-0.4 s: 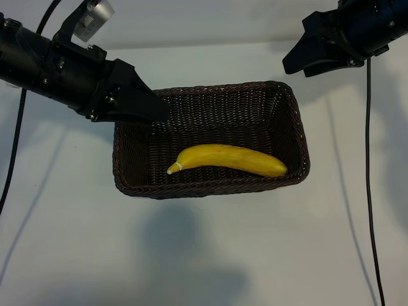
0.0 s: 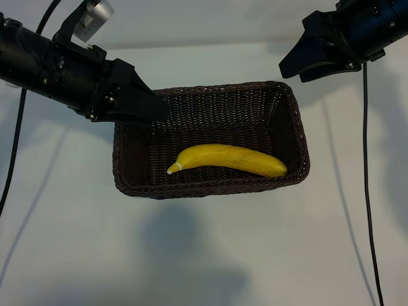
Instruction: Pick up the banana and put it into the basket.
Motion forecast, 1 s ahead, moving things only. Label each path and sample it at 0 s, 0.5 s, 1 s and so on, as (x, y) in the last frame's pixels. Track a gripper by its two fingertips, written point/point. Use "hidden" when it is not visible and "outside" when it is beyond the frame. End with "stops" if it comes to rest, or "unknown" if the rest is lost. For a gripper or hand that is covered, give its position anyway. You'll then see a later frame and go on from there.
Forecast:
robot's right gripper: (283, 71)/(300, 75) (283, 70)/(299, 74) (276, 54)/(293, 60)

